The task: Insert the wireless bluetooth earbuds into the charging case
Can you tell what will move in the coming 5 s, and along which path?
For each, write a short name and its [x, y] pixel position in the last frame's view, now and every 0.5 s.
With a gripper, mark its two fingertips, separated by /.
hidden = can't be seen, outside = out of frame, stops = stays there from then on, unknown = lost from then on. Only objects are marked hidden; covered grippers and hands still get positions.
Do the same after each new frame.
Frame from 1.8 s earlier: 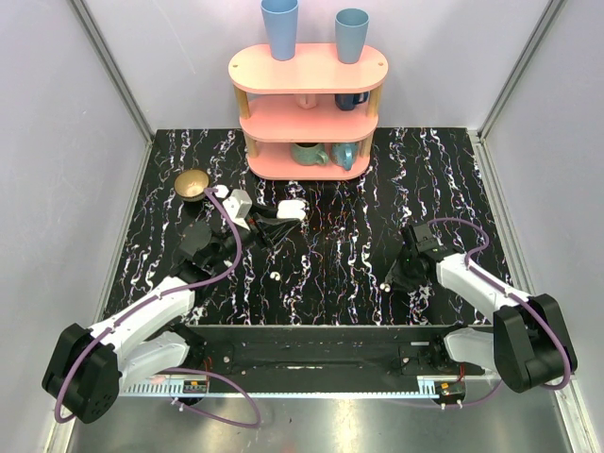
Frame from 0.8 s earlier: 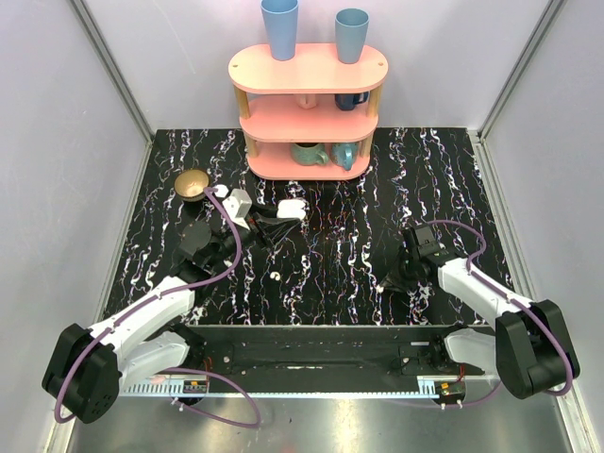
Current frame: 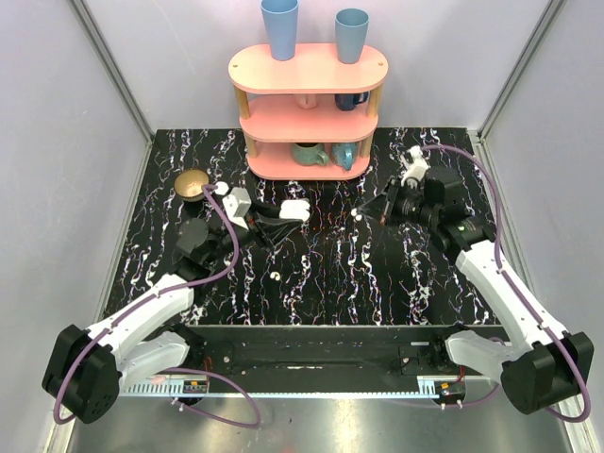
white charging case: [295, 210] [302, 218] [305, 217] [305, 219] [305, 220] [305, 220] [305, 219] [303, 219] stops
white earbud: [356, 213] [338, 192] [328, 215] [316, 220] [311, 220] [311, 221] [314, 222] [313, 223] [310, 223] stops
left gripper: [303, 222]/[294, 210] [309, 231]/[301, 217] [310, 231]/[303, 215] [310, 233]/[304, 217] [310, 234]/[304, 218] [310, 234]/[304, 218] [309, 233]/[304, 217] [308, 233]/[302, 217] stops
right gripper: [360, 214]/[357, 210] [343, 194]/[341, 188] [329, 215]/[327, 209] [316, 220]/[314, 215] [311, 222]/[309, 216] [311, 223]/[309, 217] [314, 225]/[313, 219] stops

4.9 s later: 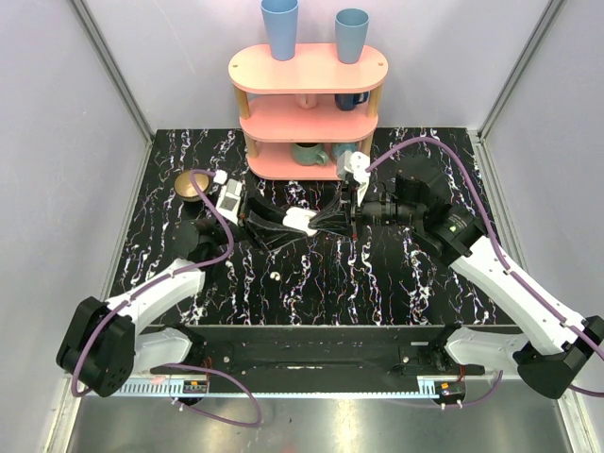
white charging case: [300, 221] [295, 216] [289, 211] [277, 208] [264, 207] [252, 210] [250, 210] [249, 208] stops
white earbud: [309, 225] [305, 220] [300, 216] [288, 212] [275, 209] [262, 211] [259, 211] [259, 209] stops
left gripper: [307, 234]/[299, 219] [304, 229]/[296, 214] [299, 225]/[291, 210] [288, 219]/[279, 209] [276, 217]/[266, 208] [264, 220]/[253, 211] [261, 219]/[251, 211] [261, 217]/[250, 209] stops
right gripper: [310, 227]/[309, 222] [314, 228]/[316, 213] [318, 226]/[324, 202] [325, 215]/[328, 183] [341, 203]/[325, 174] [328, 200]/[316, 182] [298, 227]/[294, 202] [279, 247]/[280, 222] [275, 259]/[277, 245] [276, 272]/[272, 265] [276, 276]/[268, 272]

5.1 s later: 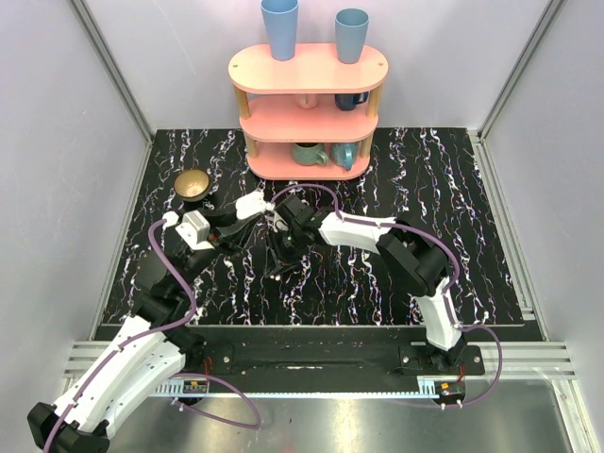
white charging case: [251, 205] [249, 205] [248, 205] [247, 204] [247, 204] [232, 199] [222, 197] [220, 197] [220, 198] [220, 198] [229, 204]
white earbud: [261, 206] [259, 206] [257, 206] [257, 205] [257, 205] [241, 200] [231, 197] [229, 196] [229, 197] [229, 197] [237, 203]
white earbud: [275, 276] [281, 275] [288, 274] [286, 275] [279, 276] [279, 277] hidden hidden hidden hidden [286, 260]
left gripper: [262, 213]/[252, 206] [261, 213]/[250, 206] [259, 213]/[249, 206] [259, 213]/[248, 205] [259, 212]/[248, 205] [245, 206]/[232, 200] [236, 202]/[222, 197] [234, 202]/[220, 197] [234, 203]/[220, 198] [234, 203]/[220, 198] [242, 209]/[228, 203]
right gripper: [276, 277]/[267, 273] [283, 274]/[276, 271] [291, 271]/[284, 269] [295, 267]/[288, 266] [295, 262]/[288, 262] [288, 270]/[281, 268] [283, 277]/[275, 273] [282, 278]/[275, 275] [285, 277]/[278, 273] [287, 275]/[280, 272] [289, 262]/[283, 260]

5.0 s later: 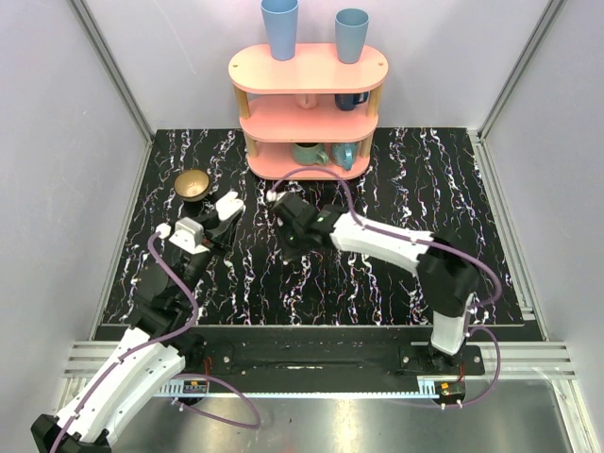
white charging case: [229, 205] [228, 199] [237, 195] [242, 193] stops
white earbud: [238, 204] [236, 197] [243, 192] [248, 189] hidden hidden hidden hidden hidden hidden [250, 189]
white earbud: [286, 260] [283, 210] [261, 180] [254, 191] [252, 194] [251, 196] [250, 198] [250, 199] [248, 199] stops
left gripper: [243, 210]/[228, 204] [242, 204]/[227, 199] [245, 200]/[230, 195] [248, 199]/[234, 193] [250, 199]/[236, 193] stops
right gripper: [290, 260]/[283, 259] [287, 213]/[282, 207] [263, 180]/[259, 174] [256, 191]/[253, 186] [255, 194]/[251, 189] [254, 196]/[250, 192] [253, 198]/[249, 194] [252, 200]/[248, 195] [251, 199]/[247, 194] [255, 198]/[252, 192] [261, 196]/[257, 190]

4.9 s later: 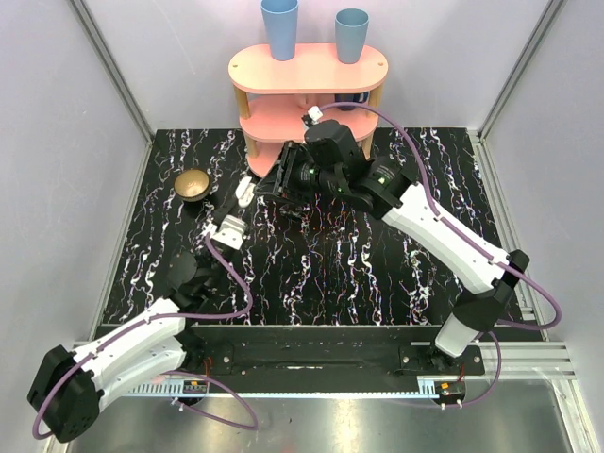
white charging case: [245, 192] [245, 194] [258, 192] [269, 192] [279, 195] [285, 199] [289, 203] [290, 204] [288, 203] [285, 203] [283, 201]
white earbud: [250, 189] [251, 192] [264, 190] [277, 192] [288, 197] [294, 201] [298, 206] [298, 208] [296, 207] [294, 206] [291, 204]
white earbud: [245, 198] [243, 201] [254, 198] [265, 197] [276, 199] [282, 202] [285, 206] [285, 207] [283, 206] [281, 205] [279, 204]
left gripper: [253, 198]/[238, 192] [256, 199]/[239, 194] [269, 199]/[254, 193] [280, 200]/[267, 193] [289, 205]/[278, 196] [295, 210]/[285, 199] [298, 215]/[288, 202] [298, 216]/[289, 204] [297, 214]/[287, 204] [295, 213]/[285, 203] [292, 210]/[282, 202]
right gripper: [259, 196]/[255, 191] [270, 195]/[265, 190] [275, 189]/[270, 183] [281, 185]/[276, 179] [288, 185]/[283, 178] [291, 189]/[281, 179] [292, 195]/[274, 182] [292, 199]/[269, 184] [290, 200]/[269, 186] stops

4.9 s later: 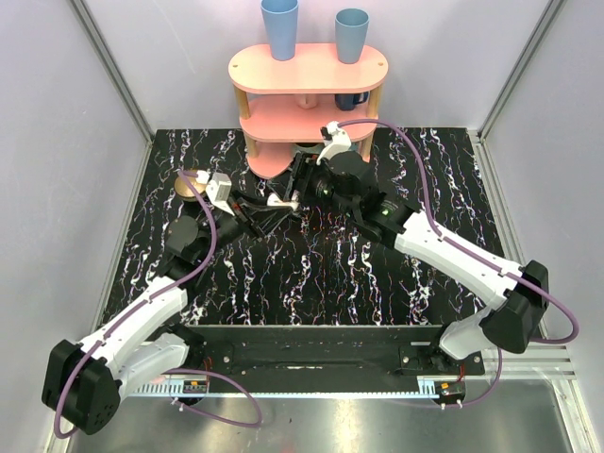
right gripper: [286, 202]/[268, 184] [288, 198]/[278, 187] [292, 197]/[288, 191] [290, 202]/[287, 196] [284, 206]/[281, 200] [283, 205]/[280, 199] [282, 205]/[280, 198] [281, 207]/[278, 202] [295, 201]/[291, 194] [291, 204]/[288, 197] [281, 209]/[279, 204]

